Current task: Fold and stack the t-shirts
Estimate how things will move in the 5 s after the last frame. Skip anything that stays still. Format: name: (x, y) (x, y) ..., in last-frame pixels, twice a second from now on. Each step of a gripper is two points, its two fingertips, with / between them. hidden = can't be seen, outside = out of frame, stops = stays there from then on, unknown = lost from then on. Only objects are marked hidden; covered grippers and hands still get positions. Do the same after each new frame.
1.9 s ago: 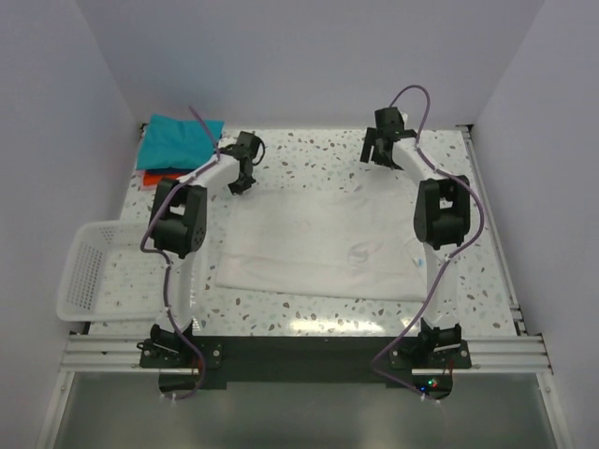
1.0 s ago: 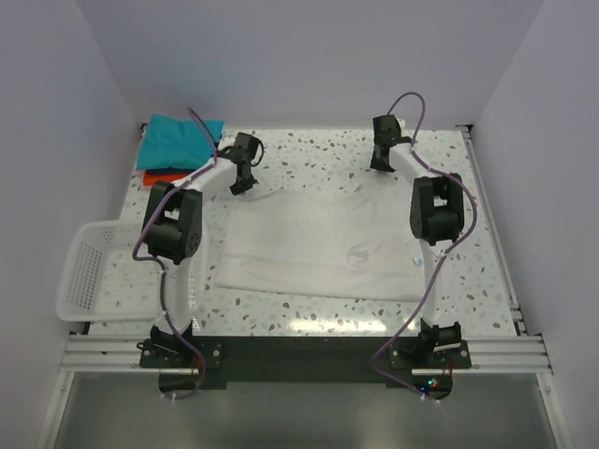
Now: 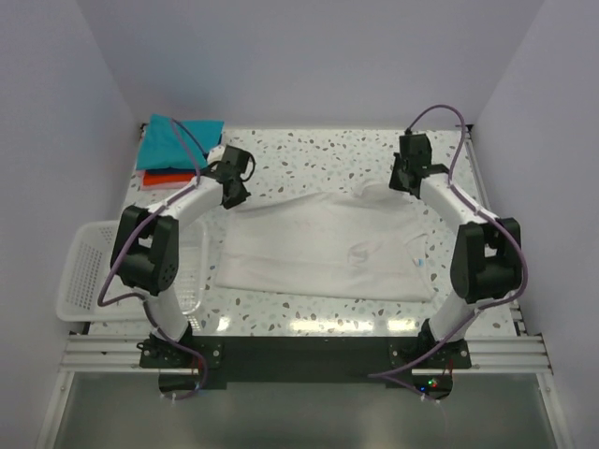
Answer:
white t-shirt: (324, 246) (324, 256) (324, 260) (324, 261) (324, 261) (324, 261) (324, 261) (324, 259) (326, 243) (309, 236) (302, 233)
robot's left gripper: (237, 200)/(237, 200) (230, 214)/(230, 214) (227, 221)/(227, 221) (224, 228)/(231, 223) (222, 218)/(249, 201) (241, 231)/(270, 218) (242, 230)/(270, 219) (238, 256)/(267, 247) (254, 274)/(284, 266) (282, 295)/(310, 282) (305, 296)/(334, 284)
robot's right gripper: (398, 183)/(398, 183) (409, 209)/(409, 209) (412, 232)/(412, 232) (407, 249)/(415, 252) (384, 242)/(413, 250) (351, 250)/(377, 255) (358, 272)/(385, 277) (370, 261)/(397, 273) (361, 212)/(387, 220) (318, 177)/(341, 175) (286, 168)/(306, 166)

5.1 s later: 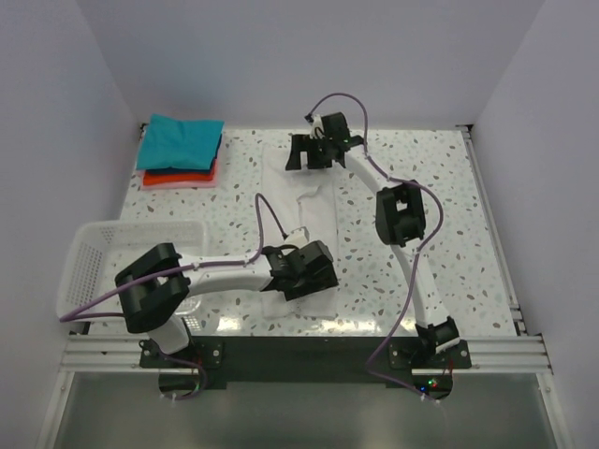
white t-shirt: (299, 232) (299, 232) (299, 232) (299, 232) (299, 232) (299, 232) (300, 235) (301, 238) (301, 234) (302, 222) (302, 216)
robot's left gripper: (306, 292)/(336, 282) (287, 278)/(319, 270) (249, 309)/(276, 303) (257, 316)/(269, 313) (270, 314)/(270, 314) (269, 316)/(269, 316) (269, 318)/(269, 318) (264, 328)/(264, 328) (274, 296)/(274, 296) (272, 264)/(272, 264) (269, 234)/(269, 234)
robot's right gripper: (285, 168)/(306, 167) (302, 144)/(327, 141) (343, 223)/(371, 225) (346, 239)/(374, 242) (326, 294)/(355, 288) (329, 316)/(346, 313) (336, 318)/(336, 318) (341, 327)/(341, 327) (337, 295)/(337, 295) (336, 258)/(336, 258) (332, 233)/(332, 233)

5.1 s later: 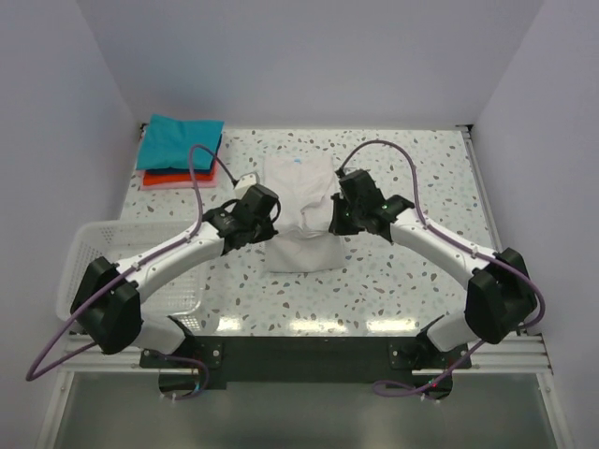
white t-shirt: (302, 215) (302, 211) (302, 210) (302, 210) (302, 209) (302, 207) (301, 204) (300, 201) stops
robot's left gripper: (269, 230)/(269, 230) (268, 214)/(268, 214) (269, 209)/(269, 209) (261, 212)/(278, 208) (254, 205)/(281, 196) (238, 245)/(266, 236) (236, 255)/(263, 246) (237, 257)/(264, 248) (239, 252)/(266, 242) (247, 249)/(264, 243) (262, 245)/(262, 245)
robot's right gripper: (332, 229)/(332, 229) (329, 215)/(329, 215) (328, 208)/(328, 208) (325, 208)/(331, 209) (314, 202)/(340, 204) (276, 223)/(298, 219) (266, 202)/(289, 198) (290, 195)/(314, 193) (298, 185)/(321, 185) (320, 187)/(347, 189) (331, 208)/(358, 213)

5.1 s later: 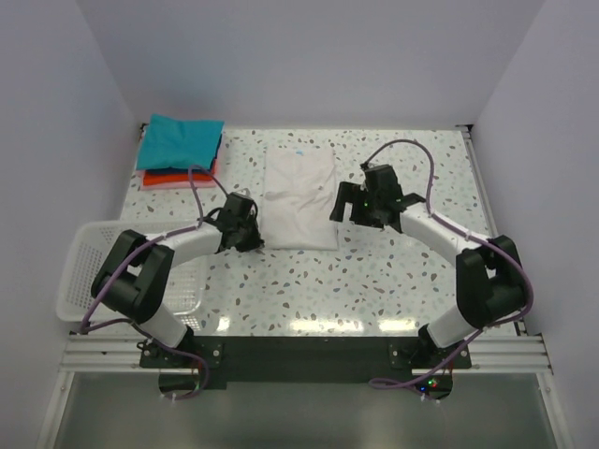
white t-shirt: (299, 198) (299, 198) (297, 202) (302, 231) (306, 266) (307, 265) (308, 248) (308, 240) (305, 232) stops
robot's left gripper: (263, 245)/(263, 245) (262, 245)/(262, 245) (260, 247)/(260, 247) (261, 276)/(261, 276) (263, 323)/(263, 323) (267, 306)/(267, 306) (264, 260)/(264, 260) (260, 219)/(260, 219) (261, 199)/(261, 199) (264, 196)/(264, 196) (269, 198)/(271, 198)
robot's right gripper: (331, 217)/(358, 222) (325, 243)/(341, 244) (331, 251)/(331, 251) (333, 283)/(333, 283) (346, 328)/(346, 328) (352, 310)/(352, 310) (357, 265)/(357, 265) (357, 233)/(357, 233) (350, 216)/(350, 216) (344, 209)/(344, 209) (345, 207)/(346, 207)

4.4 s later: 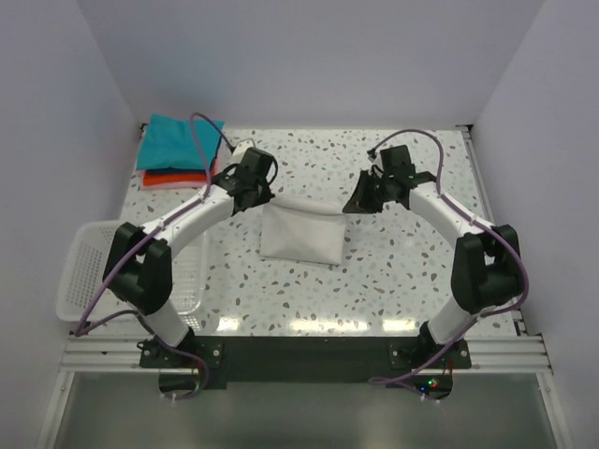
robot's left gripper: (263, 195)/(263, 195) (269, 197)/(269, 197) (258, 194)/(286, 185) (276, 218)/(304, 212) (269, 242)/(297, 237) (268, 230)/(296, 225) (281, 206)/(307, 199) (277, 207)/(302, 198) (274, 201)/(299, 194) (256, 201)/(284, 195) (253, 223)/(280, 218)
robot's right gripper: (345, 210)/(345, 210) (345, 208)/(345, 208) (334, 185)/(358, 192) (318, 205)/(337, 211) (312, 203)/(331, 212) (314, 192)/(334, 198) (311, 232)/(327, 234) (313, 255)/(330, 262) (317, 252)/(335, 257) (335, 240)/(357, 237) (342, 243)/(367, 240)

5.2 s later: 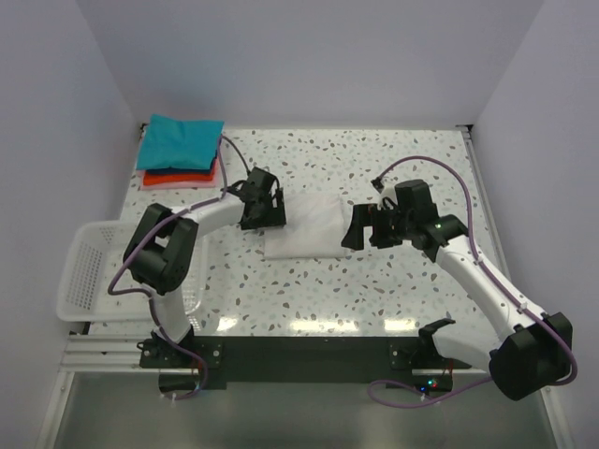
white t-shirt: (304, 225) (306, 225) (296, 217) (267, 198) (235, 166) (215, 139) (205, 115) (196, 108) (185, 128) (185, 133) (185, 138)
robot's left gripper: (259, 227)/(283, 223) (273, 224)/(284, 223) (271, 210)/(272, 210) (240, 176)/(241, 176) (215, 141)/(215, 141) (202, 111)/(202, 112) (197, 94)/(197, 94) (188, 89)/(189, 89) (174, 102)/(175, 103) (164, 118)/(164, 118) (134, 123)/(163, 125)
robot's right gripper: (343, 243)/(369, 240) (347, 242)/(373, 239) (352, 242)/(379, 239) (355, 240)/(382, 239) (359, 238)/(386, 238) stops

